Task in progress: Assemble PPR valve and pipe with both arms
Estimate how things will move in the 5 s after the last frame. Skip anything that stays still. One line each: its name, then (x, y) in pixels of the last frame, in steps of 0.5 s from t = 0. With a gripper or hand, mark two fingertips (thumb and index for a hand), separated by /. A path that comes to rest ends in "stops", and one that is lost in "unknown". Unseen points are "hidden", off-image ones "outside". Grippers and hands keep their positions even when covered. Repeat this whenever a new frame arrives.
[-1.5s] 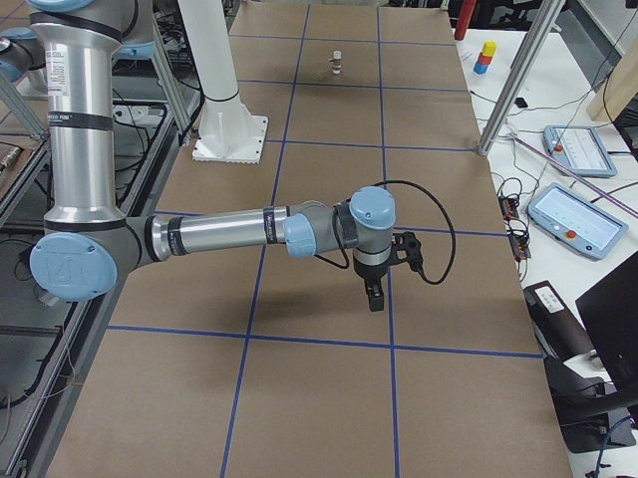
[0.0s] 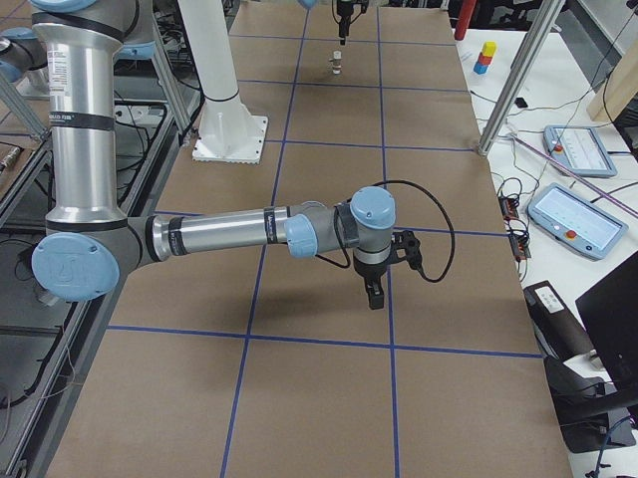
white PPR valve: (336, 63) (336, 63) (336, 63) (336, 63) (336, 63) (337, 64) (341, 66) (347, 76) (356, 93) (359, 112) (354, 130)
robot's left gripper: (345, 38)/(341, 47) (340, 50)/(336, 60) (340, 53)/(336, 63) (337, 57)/(333, 66) (336, 59)/(332, 68) (334, 62)/(332, 67) (336, 63)/(334, 68) (346, 68)/(344, 74) (352, 85)/(351, 92) (357, 110)/(358, 117) (347, 129)/(348, 136)

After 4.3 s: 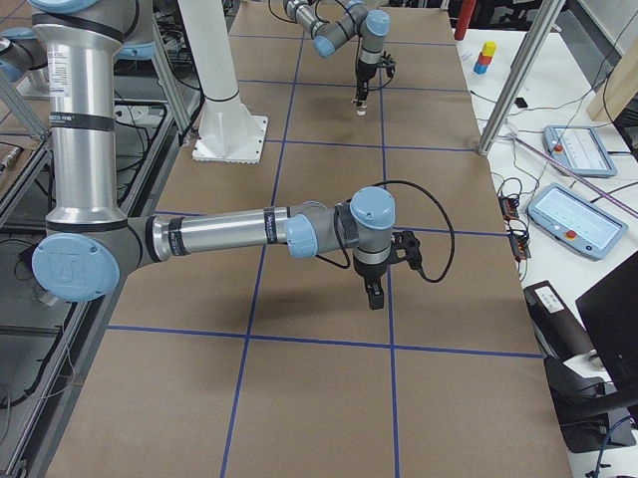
white PPR valve: (361, 104) (355, 127) (351, 132) (348, 136) stops
robot's left gripper: (356, 101)/(357, 107) (352, 124)/(353, 131) (344, 131)/(344, 139) (344, 131)/(344, 140) (345, 128)/(345, 141) (352, 106)/(353, 119) (356, 62)/(352, 73) (365, 21)/(357, 29) (361, 1)/(352, 8) stops
robot's right gripper: (366, 274)/(374, 305) (366, 274)/(374, 305) (366, 273)/(374, 305) (366, 273)/(374, 304) (365, 274)/(373, 305) (366, 270)/(373, 301) (367, 250)/(372, 279) (353, 231)/(356, 258) (332, 221)/(333, 245) (322, 228)/(323, 251) (322, 234)/(323, 246)

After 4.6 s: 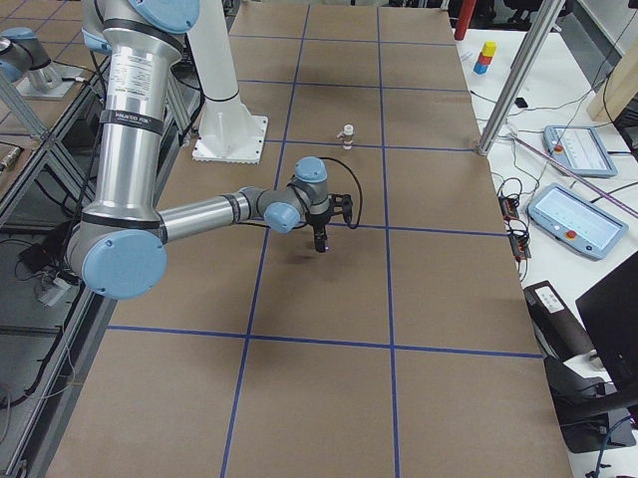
short metal pipe fitting: (324, 245) (324, 245) (324, 245) (324, 245) (326, 242) (335, 228) (344, 214) (349, 183) (351, 138) (351, 121) (348, 120)
robot's left gripper: (360, 0)/(351, 7) (360, 0)/(351, 7) (360, 0)/(351, 7) (360, 0)/(351, 7) (360, 0)/(351, 7) (360, 0)/(351, 7) outside outside stops
robot's right gripper: (322, 229)/(322, 251) (322, 234)/(323, 246) (322, 234)/(323, 246) (323, 235)/(324, 247) (324, 236)/(325, 247) (329, 234)/(329, 242) (341, 216)/(342, 223) (354, 173)/(354, 179) (355, 127)/(354, 133) (355, 108)/(353, 113) (354, 114)/(352, 119)

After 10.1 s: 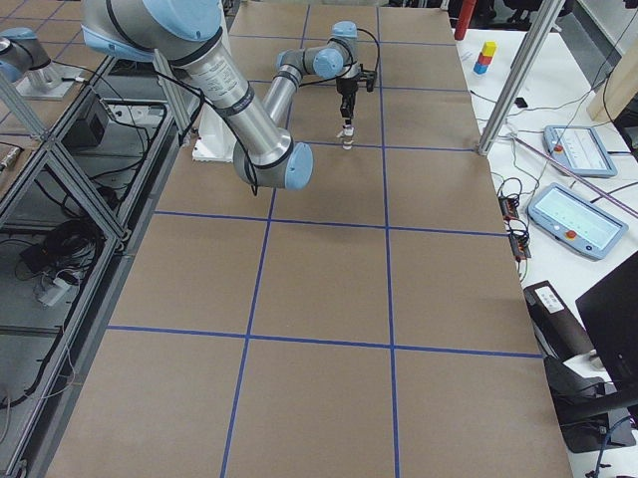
hand on the right: outside outside outside outside outside outside outside (81, 298)/(83, 318) (99, 256)/(104, 271) (118, 214)/(124, 224) (122, 184)/(130, 189)
robot's right gripper: (350, 120)/(348, 125) (352, 114)/(347, 127) (356, 110)/(351, 124) (379, 106)/(376, 122) (400, 126)/(402, 145) (402, 174)/(410, 196) (389, 230)/(400, 256) (363, 270)/(372, 301) (352, 288)/(358, 321) (350, 295)/(355, 329) (349, 295)/(353, 330)

